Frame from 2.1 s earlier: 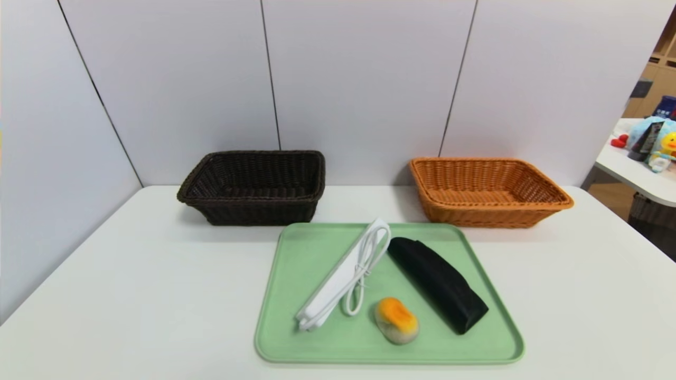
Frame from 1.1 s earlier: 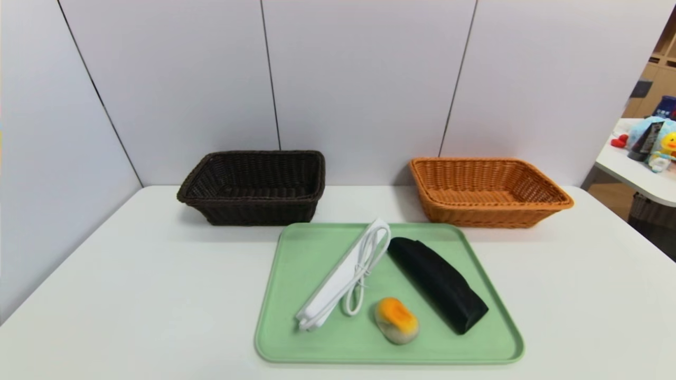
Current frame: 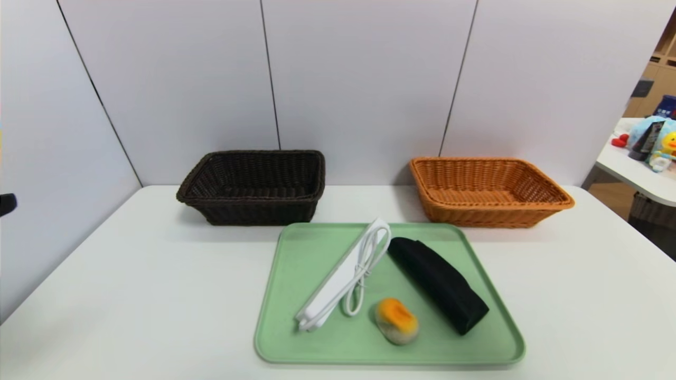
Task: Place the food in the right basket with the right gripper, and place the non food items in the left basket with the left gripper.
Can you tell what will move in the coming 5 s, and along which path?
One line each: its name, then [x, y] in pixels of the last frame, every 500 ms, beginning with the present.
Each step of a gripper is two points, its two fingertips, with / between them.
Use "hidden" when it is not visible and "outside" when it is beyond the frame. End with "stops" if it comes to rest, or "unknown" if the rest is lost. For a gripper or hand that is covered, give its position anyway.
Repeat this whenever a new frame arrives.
orange and white bun: [396, 320] [396, 320] [396, 320] [396, 320] hidden hidden [405, 323] [413, 312] [436, 247] [459, 183] [481, 137]
left gripper: [17, 201]/[0, 190] [102, 219]/[38, 207] [129, 229]/[57, 215] [131, 240]/[59, 225] [128, 250]/[56, 234] [125, 257]/[54, 241] [127, 259]/[55, 243] [128, 260]/[56, 243] [127, 268]/[56, 249] [125, 276]/[55, 256] [127, 282]/[57, 261]
right gripper: outside [444, 253]/[482, 205] [410, 309]/[447, 259] [376, 337]/[416, 291] [372, 345]/[411, 300] [378, 341]/[412, 304] [391, 334]/[415, 311] [401, 323]/[424, 302] [424, 254]/[447, 237] [447, 185]/[469, 172] [468, 136]/[490, 127]

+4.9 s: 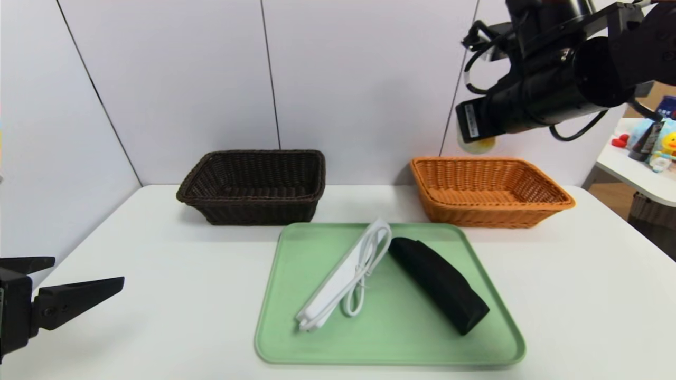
orange and white bun: [476, 135] [493, 144] [491, 154] [482, 159] [473, 183] [470, 191] stops
left gripper: [125, 282]/[55, 261] [133, 282]/[64, 262] [133, 283]/[66, 264] [133, 284]/[66, 265] [132, 283]/[63, 264] [131, 284]/[62, 264] [159, 277]/[94, 250] [217, 264]/[158, 235] [308, 250]/[253, 230] [359, 246]/[306, 226] [376, 270]/[322, 248]
right gripper: [464, 134]/[486, 125] [481, 142]/[503, 135] [479, 151]/[500, 145] [472, 154]/[499, 146] [467, 151]/[503, 140] [467, 159]/[506, 146] [496, 187]/[536, 169] [526, 211]/[565, 190] outside outside outside

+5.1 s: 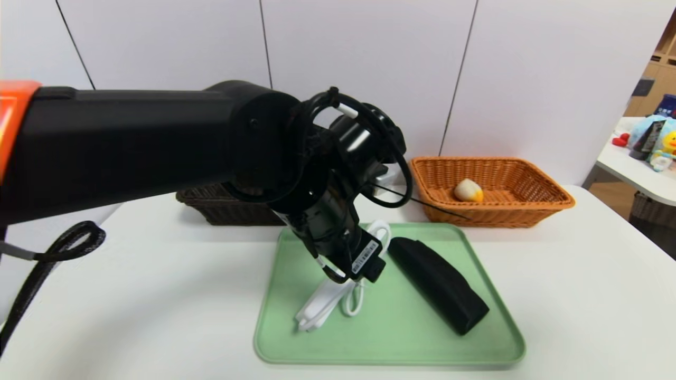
white power strip: [345, 274] [345, 274] [345, 274] [345, 274] [345, 274] [345, 274] [344, 274] [340, 271] [337, 269] [333, 253] [316, 199]
left gripper: [378, 273]/[324, 251] [385, 280]/[332, 258] [389, 291]/[335, 267] [386, 295]/[335, 270] [380, 290]/[332, 266] [381, 287]/[334, 265] [378, 286]/[334, 265] [371, 285]/[332, 265] [363, 283]/[331, 265] [358, 267]/[328, 251] [338, 211]/[308, 198]

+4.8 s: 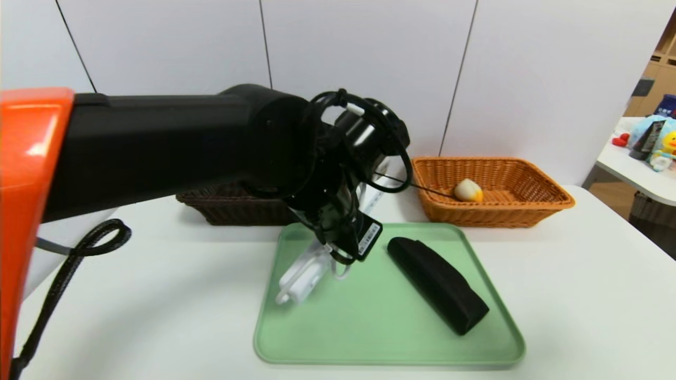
white power strip: [333, 233] [291, 147] [275, 135] [260, 129] [251, 131] [254, 146] [254, 145] [256, 168] [258, 188] stops
left gripper: [357, 247]/[327, 232] [308, 156]/[280, 146] [290, 135]/[266, 140] [272, 120]/[252, 140] [261, 122]/[242, 142] [263, 136]/[245, 156] [262, 136]/[244, 156] [261, 132]/[239, 157] [260, 127]/[233, 160] [263, 140]/[217, 163] [235, 159]/[180, 164]

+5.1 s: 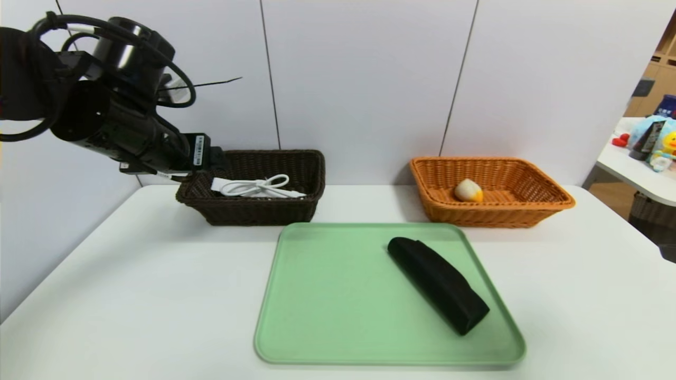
black glasses case: [439, 283] [439, 283] [439, 283] [439, 283] [439, 283] [439, 283] [436, 284] [432, 278] [427, 267] stops
left gripper: [225, 164]/[169, 164] [206, 178]/[145, 173] [196, 185]/[133, 178] [192, 189]/[129, 182] [189, 194]/[127, 186] [187, 197]/[125, 189] [190, 196]/[128, 188] [192, 196]/[131, 188] [193, 197]/[137, 191] [193, 199]/[143, 192] [193, 199]/[145, 193]
right gripper: outside [480, 231]/[522, 203] [445, 249]/[487, 221] [422, 265]/[464, 239] [418, 275]/[460, 251] [416, 283]/[455, 262] [421, 285]/[451, 267] [420, 280]/[446, 265] [416, 269]/[441, 254] stops

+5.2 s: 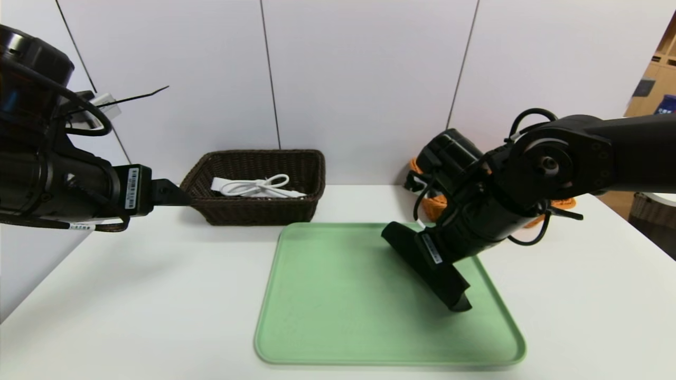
black glasses case: [428, 265] [414, 225] [392, 174] [356, 130] [318, 121] [282, 133] [280, 141] [282, 142] [281, 153] [275, 177] [275, 177]
left gripper: [193, 199]/[146, 193] [193, 205]/[161, 201] [191, 216]/[172, 213] [183, 237]/[174, 234] [168, 263]/[163, 261] [157, 288]/[152, 286] [152, 301]/[147, 299] [151, 308]/[146, 306] [152, 310]/[147, 307] [151, 307]/[146, 305] [148, 294]/[143, 292]
right gripper: [417, 266]/[443, 252] [407, 227]/[431, 215] [387, 177]/[409, 167] [352, 136]/[372, 127] [315, 132]/[334, 121] [278, 149]/[296, 136] [277, 156]/[295, 144] [280, 157]/[298, 145] [278, 161]/[301, 146] [273, 160]/[310, 139] [283, 136]/[320, 115]

